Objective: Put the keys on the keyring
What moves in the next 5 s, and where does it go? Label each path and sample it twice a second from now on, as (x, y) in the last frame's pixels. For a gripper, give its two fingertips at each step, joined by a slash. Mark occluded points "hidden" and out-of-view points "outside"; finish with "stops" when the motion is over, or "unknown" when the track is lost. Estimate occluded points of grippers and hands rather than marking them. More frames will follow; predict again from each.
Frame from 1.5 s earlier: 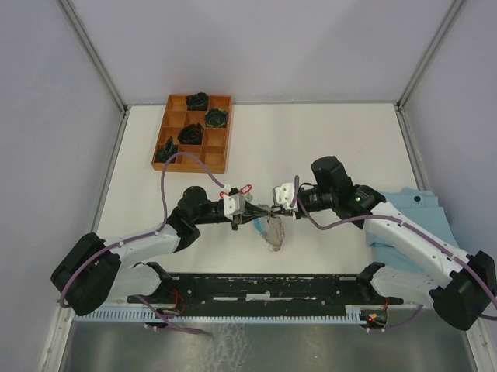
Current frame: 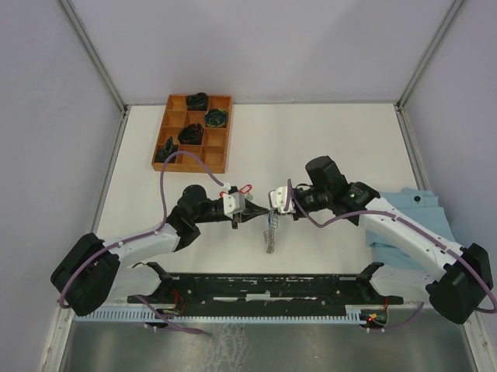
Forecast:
large keyring with blue handle: (271, 229) (272, 228) (273, 227) (274, 226) (278, 228) (281, 230) stops
robot's left gripper: (268, 212)/(268, 212) (266, 207)/(266, 207) (267, 209)/(267, 209) (270, 211)/(270, 211) (269, 210)/(269, 210) (268, 210)/(268, 210) (265, 206)/(271, 219) (256, 208)/(266, 219) (255, 214)/(265, 224) (256, 215)/(266, 224) (259, 216)/(267, 224)
robot's right gripper: (273, 212)/(273, 212) (272, 208)/(272, 208) (271, 208)/(271, 208) (269, 209)/(269, 209) (274, 208)/(274, 208) (281, 207)/(281, 206) (286, 208)/(302, 189) (288, 210)/(308, 207) (301, 212)/(309, 214) (302, 212)/(307, 214) (305, 212)/(305, 212)

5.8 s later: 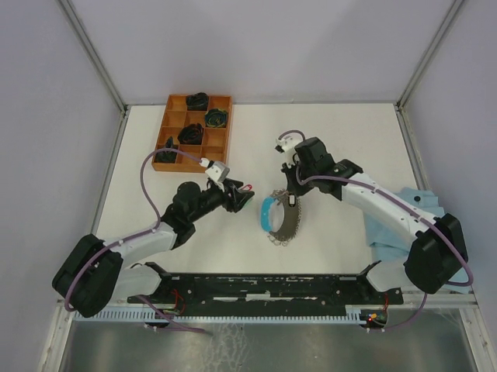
large keyring with blue handle: (281, 216) (274, 198) (275, 211) (273, 213) (270, 215) (270, 215) (269, 215) stops
key with black tag: (292, 200) (283, 195) hidden hidden hidden hidden hidden hidden hidden hidden hidden
robot's left gripper: (244, 184)/(253, 192) (247, 180)/(255, 191) (260, 192)/(263, 206) (268, 197)/(269, 204) (270, 203)/(271, 205) (271, 204)/(271, 204) (268, 203)/(268, 203) stops
robot's right gripper: (289, 188)/(289, 188) (276, 190)/(276, 190) (272, 195)/(272, 195) (270, 200)/(270, 200) (269, 202)/(269, 202) (269, 204)/(269, 201) (280, 210)/(283, 200) (273, 213)/(275, 202) (269, 212)/(271, 204) (268, 212)/(269, 205) (267, 215)/(268, 208)

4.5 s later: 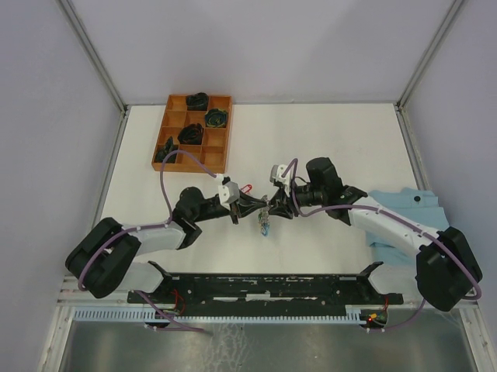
robot's left gripper: (266, 203)/(266, 203) (266, 201)/(266, 201) (265, 202)/(265, 202) (263, 199)/(265, 206) (265, 201)/(267, 211) (268, 203)/(270, 211) (269, 205)/(269, 208) (269, 206)/(269, 206) (267, 207)/(267, 207) (265, 207)/(265, 207) (262, 205)/(265, 214)
robot's right gripper: (267, 212)/(268, 205) (267, 214)/(268, 208) (269, 208)/(269, 208) (275, 205)/(275, 205) (276, 208)/(276, 208) (274, 209)/(274, 209) (273, 210)/(273, 210) (277, 209)/(277, 209) stops

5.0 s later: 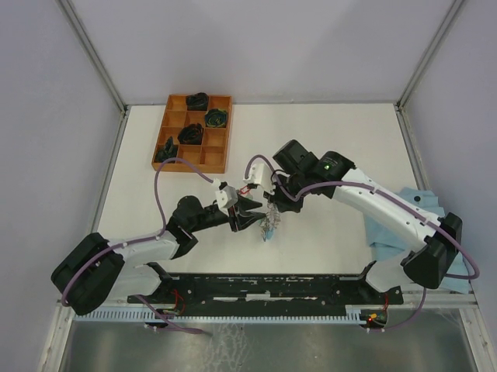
robot's left gripper: (262, 205)/(265, 213) (266, 204)/(269, 216) (270, 208)/(271, 217) (271, 214)/(271, 215) (270, 213)/(270, 213) (269, 213)/(269, 213) (268, 215)/(268, 215) (267, 214)/(268, 217) (266, 210)/(269, 221) stops
robot's right gripper: (279, 209)/(279, 209) (279, 212)/(279, 212) (279, 213)/(279, 213) (279, 214)/(279, 214) (281, 214)/(281, 214) (283, 219)/(283, 219) (282, 223)/(282, 223) (278, 219)/(278, 219) stops

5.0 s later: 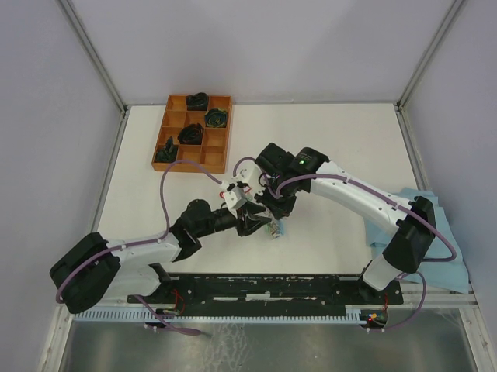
robot's left gripper: (266, 209)/(271, 218) (267, 210)/(269, 213) (268, 208)/(270, 212) (268, 210)/(268, 210) (271, 213)/(271, 213) (276, 218)/(276, 218) (280, 228)/(280, 228) (273, 227)/(273, 227) (271, 223)/(273, 226) (269, 217)/(271, 221) (269, 218)/(269, 218)
robot's right gripper: (276, 217)/(276, 217) (275, 217)/(275, 217) (275, 217)/(275, 217) (279, 215)/(279, 215) (283, 217)/(283, 217) (286, 223)/(286, 223) (287, 229)/(287, 229) (284, 225)/(284, 225) (278, 223)/(278, 223) (274, 223)/(274, 223) (282, 220)/(282, 220)

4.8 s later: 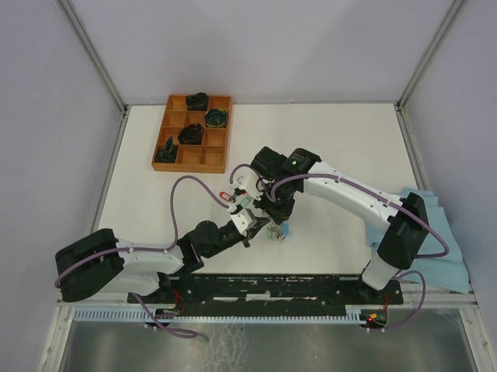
large keyring with blue handle: (276, 225) (276, 226) (280, 222) (289, 207) (293, 207) (287, 216) (285, 218) (284, 216) (285, 211) (286, 206) (287, 205)
robot's left gripper: (269, 218)/(269, 218) (270, 220)/(270, 220) (271, 222)/(271, 222) (258, 213)/(267, 225) (230, 198)/(250, 208) (217, 205)/(237, 208) (220, 211)/(239, 212) (229, 214)/(246, 214) (232, 212)/(249, 211) stops
robot's right gripper: (278, 221)/(278, 221) (283, 222)/(283, 222) (283, 225)/(283, 225) (292, 210)/(292, 210) (292, 213)/(292, 213) (281, 234)/(285, 230) (274, 225)/(283, 215) (271, 234)/(283, 226) (272, 237)/(279, 235) (278, 232)/(286, 231) (294, 225)/(302, 225)

